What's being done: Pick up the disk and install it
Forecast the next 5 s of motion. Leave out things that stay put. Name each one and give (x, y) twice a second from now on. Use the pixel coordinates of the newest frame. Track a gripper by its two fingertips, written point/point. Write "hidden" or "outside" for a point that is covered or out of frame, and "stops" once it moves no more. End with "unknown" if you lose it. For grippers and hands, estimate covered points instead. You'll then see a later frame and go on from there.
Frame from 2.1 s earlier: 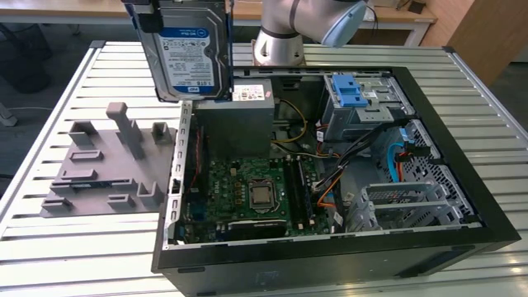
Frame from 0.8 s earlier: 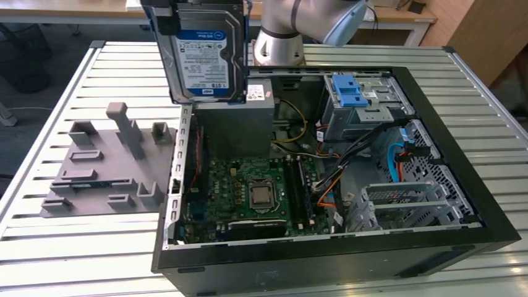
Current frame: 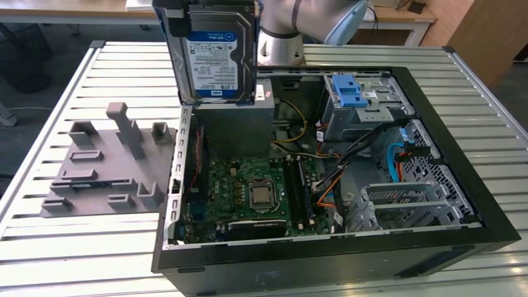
hard disk in blue caddy: (214, 53) (220, 54) (227, 54) (233, 55) (240, 56) (247, 57) (253, 58) (259, 59) (264, 59) (271, 61) (281, 61)
gripper: (188, 25)/(185, 37) (195, 26)/(193, 38) (201, 26)/(199, 38) (208, 27)/(206, 39) (214, 28)/(213, 40) (222, 28)/(221, 41) (228, 29)/(228, 41) (233, 31)/(233, 43) (239, 32)/(239, 45) (246, 33)/(247, 46) (257, 34)/(257, 47)

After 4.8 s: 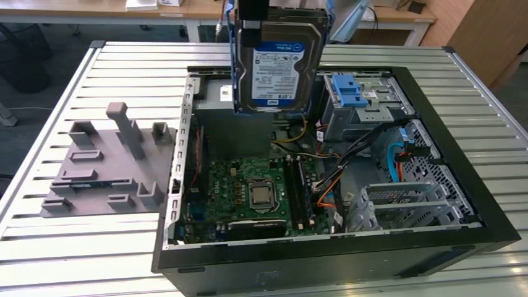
hard disk in blue caddy: (277, 61) (286, 62) (296, 63) (306, 64) (312, 64) (314, 64) (316, 64) (317, 64) (319, 67) (321, 70) (323, 75)
gripper: (253, 34)/(253, 47) (263, 35)/(264, 48) (272, 36)/(274, 48) (284, 36)/(286, 48) (288, 36)/(291, 49) (291, 36)/(294, 49) (291, 36)/(294, 49) (293, 36)/(295, 49) (295, 38)/(298, 51) (296, 42)/(299, 56) (297, 47)/(300, 61)

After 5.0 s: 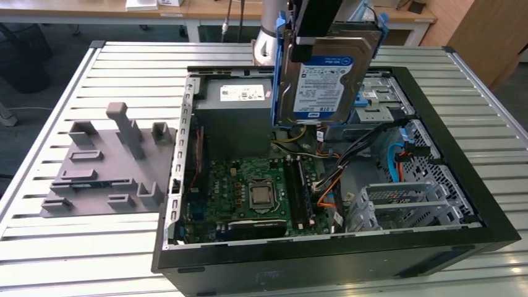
hard disk in blue caddy: (323, 75) (325, 80) (327, 84) (330, 89) (331, 93) (334, 95) (336, 97) (338, 100) (340, 103) stops
gripper: (297, 47)/(300, 61) (301, 50)/(304, 64) (302, 53)/(305, 67) (303, 59)/(307, 74) (305, 64)/(308, 80) (309, 66)/(313, 81) (311, 67)/(315, 82) (312, 71)/(316, 87) (313, 74)/(317, 90) stops

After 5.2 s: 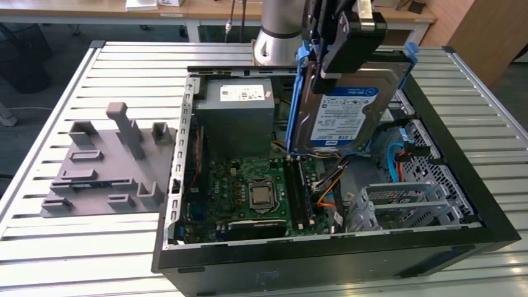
hard disk in blue caddy: (344, 104) (346, 106) (349, 110) (351, 114) (356, 117) (362, 119) (366, 121) (370, 126) (373, 130) (376, 132) (380, 135)
gripper: (317, 75)/(322, 91) (319, 75)/(324, 92) (322, 80)/(326, 97) (324, 85)/(329, 103) (328, 88)/(334, 106) (335, 89)/(341, 107) (340, 92)/(346, 110) (343, 97)/(349, 116) (347, 101)/(354, 120) (350, 104)/(357, 122) (354, 107)/(362, 125)

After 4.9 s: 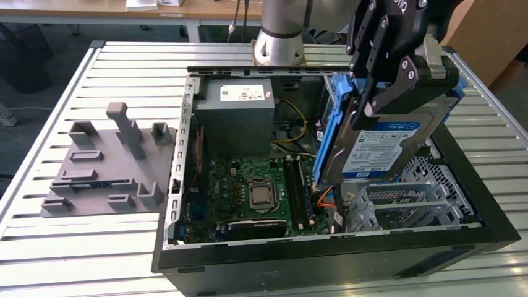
hard disk in blue caddy: (380, 134) (384, 136) (388, 137) (391, 137) (393, 138) (396, 138) (398, 139) (400, 139) (402, 140) stops
gripper: (353, 106)/(361, 125) (358, 108)/(366, 127) (363, 109)/(371, 128) (366, 109)/(374, 128) (366, 109)/(374, 128) (368, 109)/(376, 128) (373, 110)/(382, 128) (377, 111)/(385, 130) (378, 113)/(387, 131) (379, 113)/(387, 131) (383, 113)/(392, 131)

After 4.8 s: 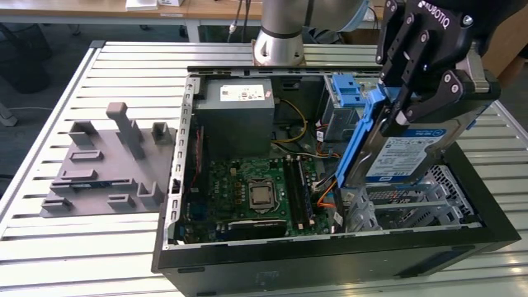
hard disk in blue caddy: (405, 140) (407, 140) (409, 140) (410, 140) (412, 141) (414, 143) (416, 144) (418, 145) (421, 147) stops
gripper: (381, 113)/(390, 131) (385, 113)/(395, 132) (386, 113)/(395, 132) (387, 113)/(396, 132) (389, 113)/(398, 132) (391, 115)/(400, 134) (393, 117)/(403, 135) (396, 118)/(405, 136) (398, 119)/(408, 138) stops

